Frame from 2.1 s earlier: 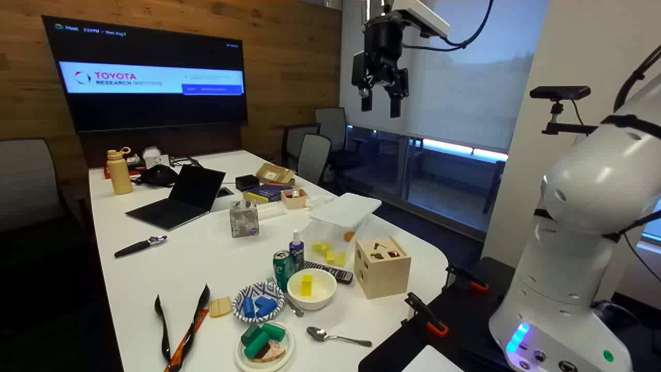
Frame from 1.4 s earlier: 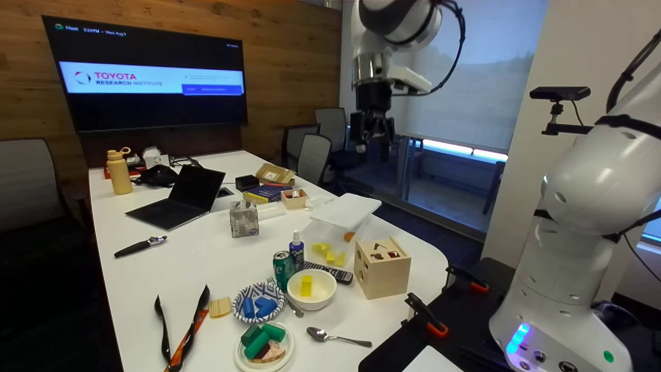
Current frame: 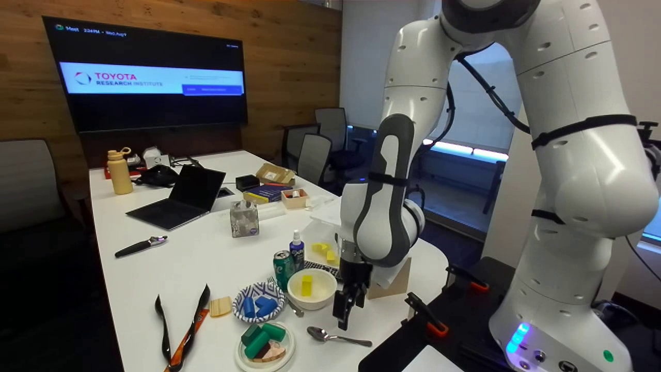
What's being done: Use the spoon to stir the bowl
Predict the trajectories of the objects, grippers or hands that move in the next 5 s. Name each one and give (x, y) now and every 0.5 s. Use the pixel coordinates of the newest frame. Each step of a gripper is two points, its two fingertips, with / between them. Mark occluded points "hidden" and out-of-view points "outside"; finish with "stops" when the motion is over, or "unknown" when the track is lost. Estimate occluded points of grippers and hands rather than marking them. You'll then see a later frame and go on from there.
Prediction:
metal spoon: (336, 337) (336, 337) (336, 337) (335, 337) (334, 338) (331, 323) (325, 286) (331, 276) (326, 286) stops
gripper: (358, 305)/(343, 325) (355, 322)/(341, 343) (356, 333)/(344, 353) (355, 340)/(350, 349) (352, 344)/(350, 348) (350, 333)/(348, 336) (342, 289)/(339, 292) (346, 275)/(343, 279) (347, 282)/(344, 286) (344, 278)/(338, 288) (344, 271)/(327, 290)

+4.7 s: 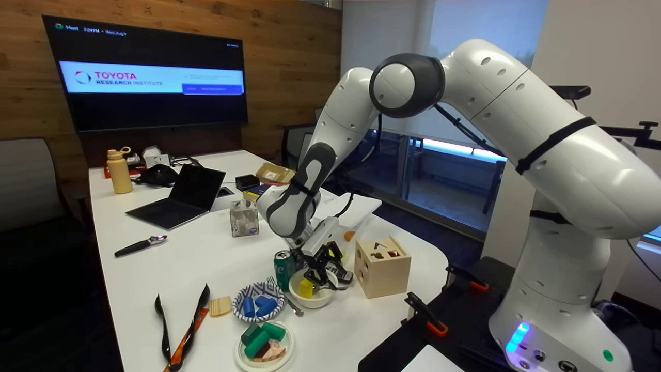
gripper: (344, 274)/(334, 289) (345, 275)/(325, 292) (349, 284)/(328, 297) (347, 291)/(334, 300) (342, 295)/(338, 297) (339, 291)/(335, 294) (341, 293)/(336, 296) (340, 296)/(336, 298) (342, 293)/(338, 296) (348, 299)/(344, 302) (341, 300)/(337, 302)

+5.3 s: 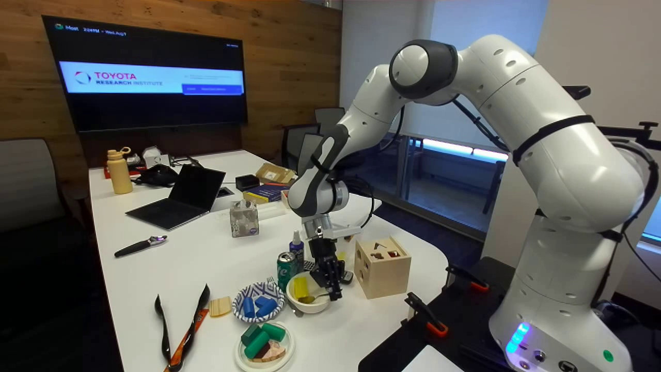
gripper: (338, 298)/(335, 300) (335, 294)/(332, 296) (338, 288)/(334, 291) (346, 283)/(342, 286) (349, 280)/(340, 286) (353, 280)/(333, 294) (351, 292)/(331, 308) (348, 301)/(336, 311) (341, 306)/(340, 306) (338, 301)/(338, 302) (340, 293)/(339, 294)

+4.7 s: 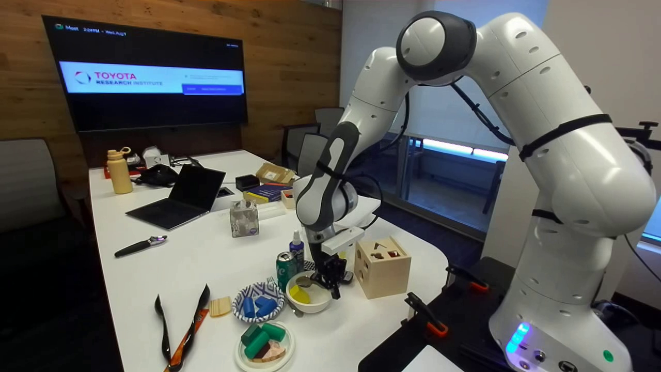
metal spoon: (314, 284) (321, 289) (320, 292) (311, 291) (315, 286) (320, 295) (315, 299) (313, 294) (320, 291) (336, 294) (348, 309)
yellow block: (299, 295) (299, 295) (297, 296) (291, 298) stops
gripper: (336, 297)/(336, 298) (345, 295)/(345, 295) (343, 302)/(342, 302) (334, 302)/(334, 302) (339, 297)/(339, 297) (346, 304)/(345, 304) (345, 307)/(344, 307) (342, 304)/(342, 304) (343, 300)/(342, 300) (366, 307)/(366, 307) (377, 324)/(377, 324)

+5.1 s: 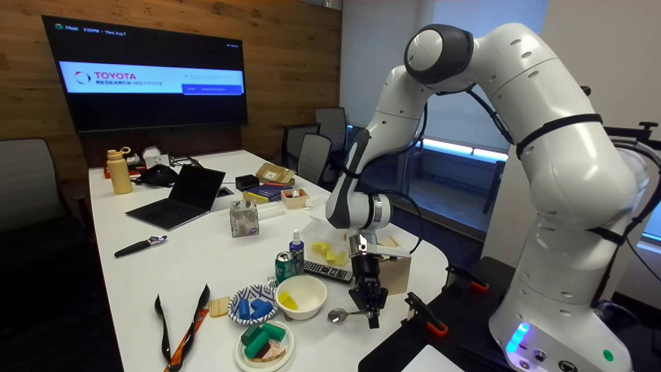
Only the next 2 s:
metal spoon: (349, 314) (343, 324) stops
gripper: (375, 328)/(375, 328) (374, 330)/(367, 330) (378, 324)/(359, 326) (364, 300)/(343, 309) (353, 263)/(331, 277)

